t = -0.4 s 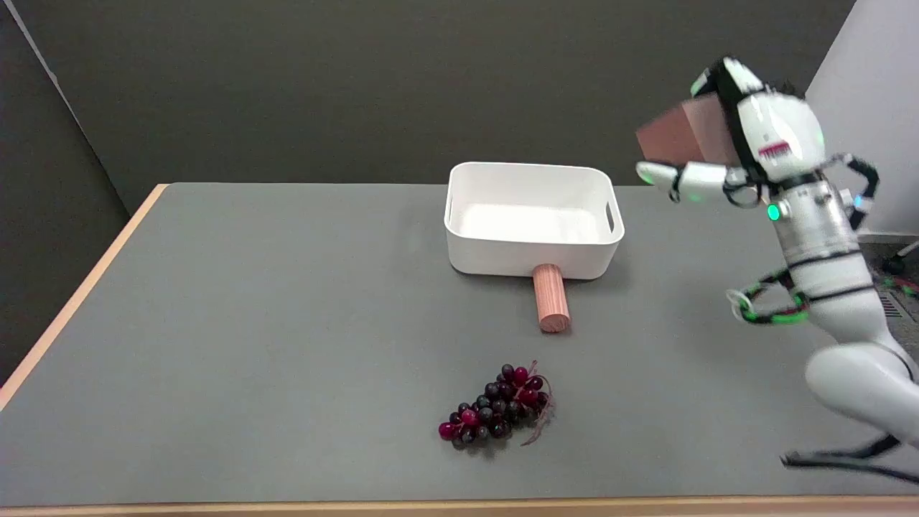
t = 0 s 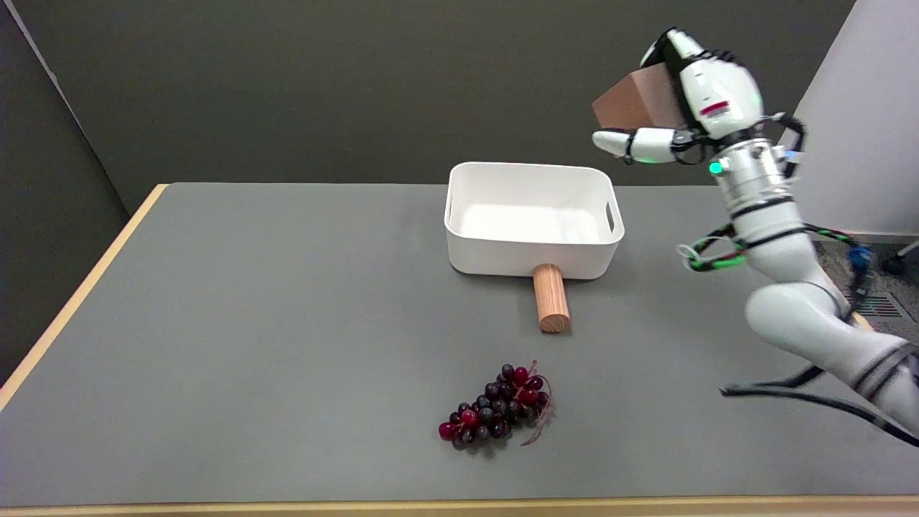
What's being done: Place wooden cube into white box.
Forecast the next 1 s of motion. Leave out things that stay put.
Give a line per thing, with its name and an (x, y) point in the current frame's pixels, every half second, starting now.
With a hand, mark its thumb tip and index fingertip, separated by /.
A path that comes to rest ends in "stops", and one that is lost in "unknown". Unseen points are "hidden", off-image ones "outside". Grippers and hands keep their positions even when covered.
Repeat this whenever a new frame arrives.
brown wooden cube: (639, 105) (544, 168) (501, 208)
white robot hand: (596, 138)/(643, 63) (514, 194)/(546, 134) (482, 180)/(492, 122)

